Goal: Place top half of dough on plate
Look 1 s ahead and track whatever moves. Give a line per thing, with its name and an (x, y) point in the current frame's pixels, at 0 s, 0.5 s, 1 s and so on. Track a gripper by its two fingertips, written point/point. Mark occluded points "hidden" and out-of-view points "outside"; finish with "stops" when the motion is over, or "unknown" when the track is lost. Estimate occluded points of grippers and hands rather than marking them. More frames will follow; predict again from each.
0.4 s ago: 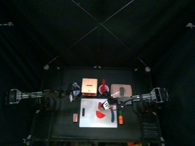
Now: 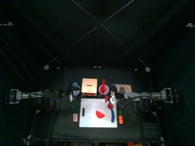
red dough piece: (107, 99) (120, 92) (121, 91)
right gripper: (108, 101)/(107, 100) (120, 92)/(119, 91) (121, 91)/(120, 90)

